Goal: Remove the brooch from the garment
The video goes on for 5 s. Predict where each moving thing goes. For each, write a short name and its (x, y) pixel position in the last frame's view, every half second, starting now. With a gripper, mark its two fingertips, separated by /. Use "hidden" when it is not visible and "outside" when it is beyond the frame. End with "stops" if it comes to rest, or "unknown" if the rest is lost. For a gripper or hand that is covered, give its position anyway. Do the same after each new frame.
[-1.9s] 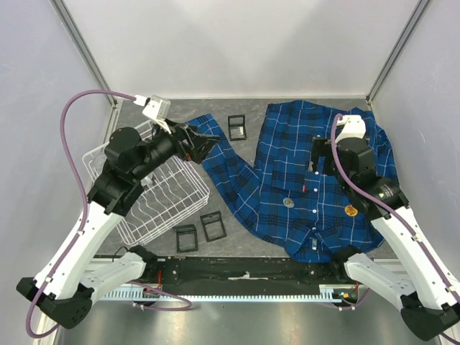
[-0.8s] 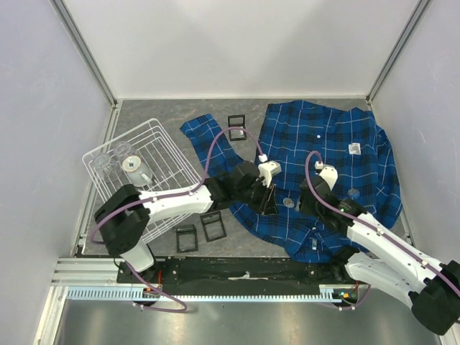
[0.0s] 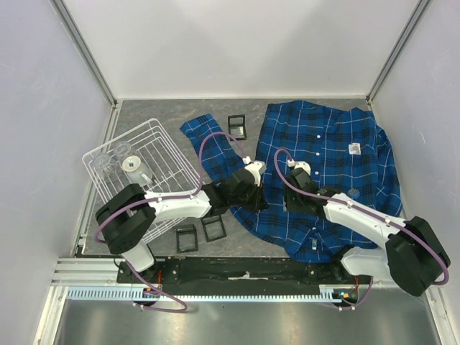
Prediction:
round silver brooch: (288, 203) hidden hidden hidden (290, 201) (288, 202) hidden (292, 199) (293, 198) stops
left gripper: (268, 208)/(261, 211) (271, 206)/(262, 210) (272, 206)/(263, 210) (274, 208)/(265, 212) (279, 209)/(271, 210) (280, 208)/(272, 210) (279, 209)/(272, 211) (281, 207)/(274, 209) (286, 204)/(280, 206) (291, 200)/(286, 202) (294, 198)/(290, 200)
right gripper: (285, 209)/(290, 210) (283, 208)/(289, 208) (283, 206)/(289, 207) (286, 204)/(290, 206) (289, 206)/(293, 208) (285, 208)/(290, 209) (287, 206)/(290, 207) (291, 209)/(295, 211) (294, 207)/(298, 211) (297, 205)/(300, 209) (298, 203)/(301, 207)

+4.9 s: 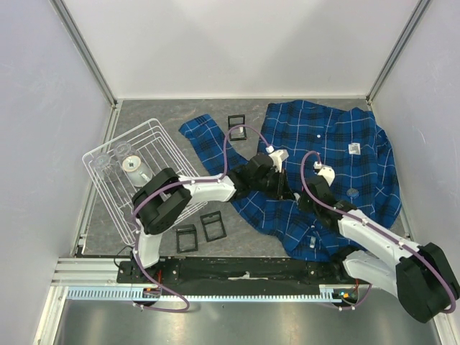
left gripper: (295, 198)/(290, 200) (292, 197)/(288, 199) (288, 201)/(284, 202) (284, 205)/(280, 206) (284, 206)/(280, 208) (285, 206)/(280, 208) (285, 207)/(280, 208) (285, 208)/(280, 209) (285, 206)/(281, 208) (285, 206)/(281, 207) (291, 197)/(288, 198)

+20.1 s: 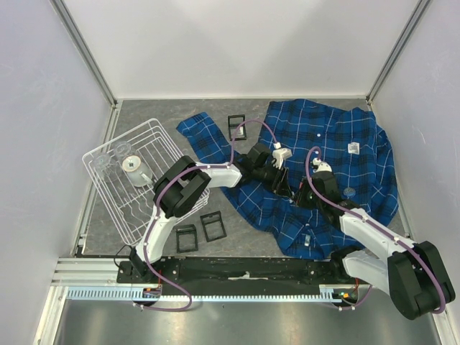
left gripper: (293, 196)/(289, 196) (292, 196)/(288, 196) (291, 196)/(287, 196) (291, 195)/(288, 196) (292, 195)/(288, 196) (292, 194)/(289, 195) (289, 196)/(285, 196) (285, 197)/(281, 198) (282, 198)/(277, 198) (282, 201)/(277, 201) (285, 204)/(281, 203)
right gripper: (291, 201)/(295, 204) (291, 201)/(295, 204) (291, 201)/(295, 204) (291, 201)/(295, 204) (291, 201)/(295, 203) (292, 201)/(295, 203) (291, 202)/(296, 205) (288, 197)/(294, 200) (286, 192)/(291, 195) (289, 197)/(294, 200) (292, 201)/(297, 205)

